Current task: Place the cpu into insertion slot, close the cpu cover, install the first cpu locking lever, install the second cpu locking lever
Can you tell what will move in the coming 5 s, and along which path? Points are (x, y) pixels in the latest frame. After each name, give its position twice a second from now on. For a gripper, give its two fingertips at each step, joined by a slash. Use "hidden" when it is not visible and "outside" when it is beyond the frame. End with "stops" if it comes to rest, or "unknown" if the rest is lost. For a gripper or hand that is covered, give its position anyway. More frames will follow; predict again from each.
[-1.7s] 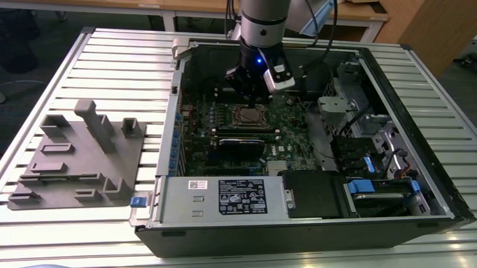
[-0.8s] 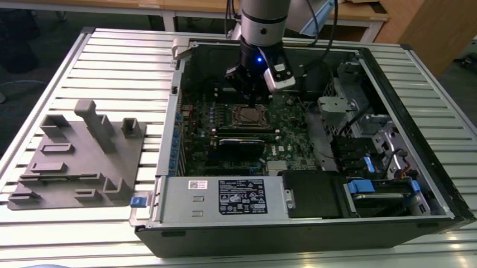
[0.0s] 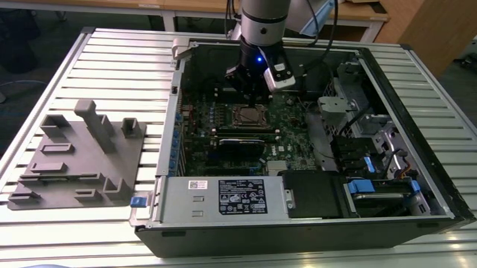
gripper: (252, 110)/(252, 110) (252, 109)/(252, 109) (252, 109)/(252, 109) (252, 111)/(252, 111) (253, 113)/(252, 113) (253, 115)/(253, 115) (253, 117)/(253, 117) stops

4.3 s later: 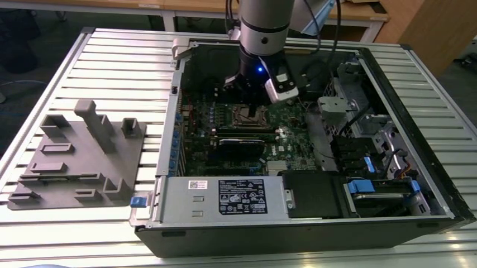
gripper: (252, 119)/(252, 119) (252, 119)/(252, 119) (252, 120)/(252, 120) (249, 121)/(249, 121) (246, 121)/(246, 121) (242, 123)/(242, 123) (240, 125)/(239, 125) stops

